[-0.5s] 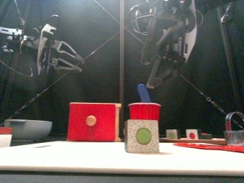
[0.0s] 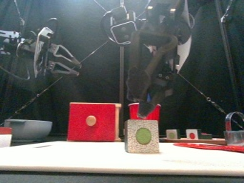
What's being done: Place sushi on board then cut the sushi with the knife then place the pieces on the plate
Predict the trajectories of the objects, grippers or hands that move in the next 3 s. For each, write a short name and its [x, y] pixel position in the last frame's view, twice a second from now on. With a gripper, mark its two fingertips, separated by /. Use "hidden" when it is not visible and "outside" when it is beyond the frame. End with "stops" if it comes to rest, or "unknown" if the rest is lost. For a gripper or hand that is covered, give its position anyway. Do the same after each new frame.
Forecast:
white sushi block with green dot: [142, 136] [149, 132] [156, 128] [163, 125] [182, 103] [207, 108] [210, 120]
robot's right gripper: [133, 82]/[138, 102] [133, 96]/[139, 111] [129, 113]/[133, 119] [151, 112]/[154, 113] [172, 97]/[177, 100] [202, 108]/[209, 110] [206, 123]/[215, 127]

